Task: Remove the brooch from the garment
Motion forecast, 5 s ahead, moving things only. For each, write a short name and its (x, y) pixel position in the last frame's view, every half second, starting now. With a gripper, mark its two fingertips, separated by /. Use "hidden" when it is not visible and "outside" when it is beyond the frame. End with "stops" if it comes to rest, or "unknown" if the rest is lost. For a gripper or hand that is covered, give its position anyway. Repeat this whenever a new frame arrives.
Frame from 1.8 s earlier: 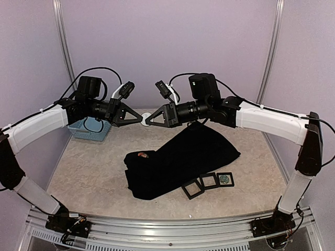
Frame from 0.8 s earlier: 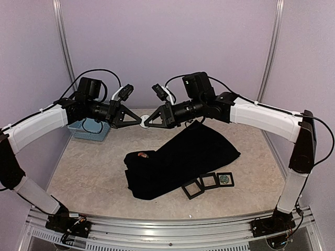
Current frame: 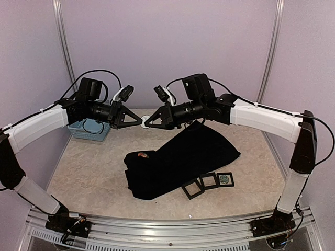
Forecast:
round yellow-blue brooch with white back: (146, 122) (146, 122) (146, 122) (146, 122) (146, 122) (146, 123) (148, 123) (171, 132) (204, 160) (208, 175) (209, 178)
robot's left gripper: (142, 122)/(142, 122) (142, 122)/(142, 122) (142, 122)/(142, 121) (140, 121)/(140, 121) (141, 123)/(141, 123) (142, 123)/(142, 123) (142, 125)/(142, 122) (135, 125)/(141, 120) (127, 132)/(137, 127) (124, 130)/(135, 125) (122, 130)/(134, 125)
robot's right gripper: (147, 124)/(148, 124) (149, 124)/(150, 124) (149, 123)/(150, 124) (156, 111)/(160, 114) (153, 116)/(155, 119) (148, 123)/(149, 125) (148, 123)/(148, 123) (173, 125)/(173, 125) (207, 162)/(208, 162) (212, 172)/(213, 172) (213, 175)/(214, 175)

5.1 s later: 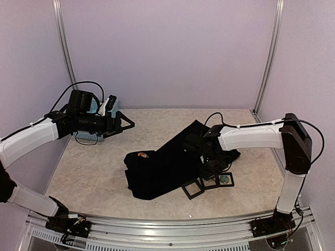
round red brooch with white back: (143, 155) (143, 155) (143, 155) (143, 155) (143, 155) (145, 152) (146, 138) (148, 135) (140, 148) (134, 156) (130, 161)
robot's left gripper: (122, 130)/(134, 125) (121, 130)/(133, 125) (119, 131)/(131, 126) (122, 153)/(133, 145) (128, 163)/(138, 154) (138, 155)/(138, 154) (141, 138)/(141, 137) (144, 136)/(144, 136) (134, 152)/(140, 146) (126, 133)/(135, 126) (127, 153)/(138, 145)
robot's right gripper: (213, 175)/(214, 175) (209, 178)/(215, 175) (194, 167)/(207, 162) (165, 139)/(177, 138) (151, 143)/(161, 141) (151, 142)/(159, 140) (149, 142)/(156, 140) (143, 137)/(152, 136) (147, 148)/(156, 146) (153, 155)/(162, 151) (143, 161)/(151, 154)

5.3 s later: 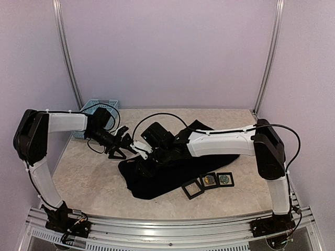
round red brooch with white back: (130, 161) (140, 172) (142, 175) (142, 174) (142, 169) (141, 152) (139, 141) (139, 139) (138, 138) hidden hidden
black garment: (178, 161) (180, 162) (181, 163) (181, 163) (179, 162) (176, 159) (173, 158) stops
robot's left gripper: (126, 158)/(137, 150) (128, 159)/(138, 151) (139, 164)/(146, 159) (140, 167)/(145, 164) (143, 168)/(143, 167) (137, 146)/(137, 146) (137, 130)/(137, 130) (136, 125)/(136, 124) (140, 123)/(140, 123) stops
robot's right gripper: (136, 173)/(141, 167) (158, 183)/(158, 182) (158, 182)/(159, 181) (158, 181)/(159, 180) (159, 180)/(160, 179) (162, 167)/(162, 166) (155, 139)/(167, 131) (135, 135)/(142, 130) (133, 137)/(141, 133) (138, 135)/(148, 131) (132, 132)/(144, 127)

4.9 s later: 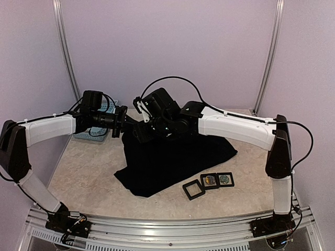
round red brooch with white back: hidden hidden hidden hidden hidden hidden (133, 140) (128, 145) (126, 147) (126, 147) (128, 145)
robot's left gripper: (141, 125)/(141, 125) (141, 124)/(141, 124) (140, 124)/(140, 124) (140, 124)/(140, 124) (140, 124)/(140, 123) (140, 124)/(140, 123) (134, 127)/(136, 121) (122, 141)/(131, 130) (113, 162)/(121, 149) (117, 157)/(121, 150) (122, 153)/(122, 153)
robot's right gripper: (134, 133)/(146, 129) (132, 132)/(146, 127) (135, 139)/(149, 132) (132, 132)/(143, 126) (134, 137)/(145, 132) (140, 135)/(141, 135) (157, 140)/(157, 140) (152, 134)/(158, 132) (140, 138)/(147, 135) (141, 139)/(149, 135) (141, 136)/(148, 132)

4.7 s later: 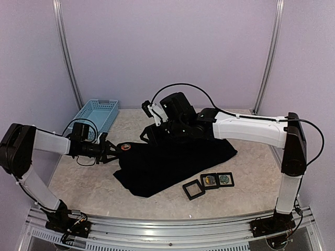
round red brooch with white back: (126, 147) (130, 143) (137, 134) (144, 132) hidden hidden hidden hidden hidden (152, 131) (157, 128)
robot's left gripper: (119, 156)/(121, 151) (127, 148)/(127, 148) (136, 135)/(136, 135) (141, 134)/(141, 134) (143, 133)/(143, 133) (143, 135)/(143, 135) (143, 136)/(143, 135) (144, 136)/(144, 136) (144, 135)/(144, 135) (141, 136)/(142, 133) (133, 136)/(139, 126)
robot's right gripper: (141, 138)/(149, 134) (141, 136)/(149, 133) (143, 135)/(153, 132) (143, 131)/(152, 128) (146, 131)/(153, 127) (143, 132)/(148, 129) (148, 139)/(153, 136) (147, 137)/(150, 134) (147, 134)/(147, 134) (154, 133)/(155, 133) (159, 128)/(160, 127)

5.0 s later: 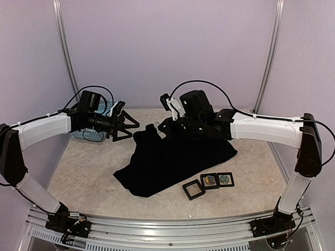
round red brooch with white back: (157, 128) (154, 133) (151, 139) (150, 142) (151, 143) (150, 143) (148, 135) (147, 130) stops
robot's left gripper: (132, 135)/(139, 125) (136, 126)/(139, 121) (144, 135)/(145, 132) (148, 141)/(148, 140) (147, 142)/(148, 142) (147, 144)/(147, 143) (144, 134)/(144, 134) (144, 129)/(144, 129) (145, 127)/(145, 127) stops
robot's right gripper: (160, 127)/(160, 127) (159, 130)/(159, 130) (154, 139)/(154, 139) (152, 141)/(152, 141) (153, 142)/(153, 142) (156, 140)/(158, 139) (159, 132)/(163, 132) (151, 132)/(155, 133) (147, 132)/(149, 133) (145, 133)/(146, 133) (145, 132)/(146, 132)

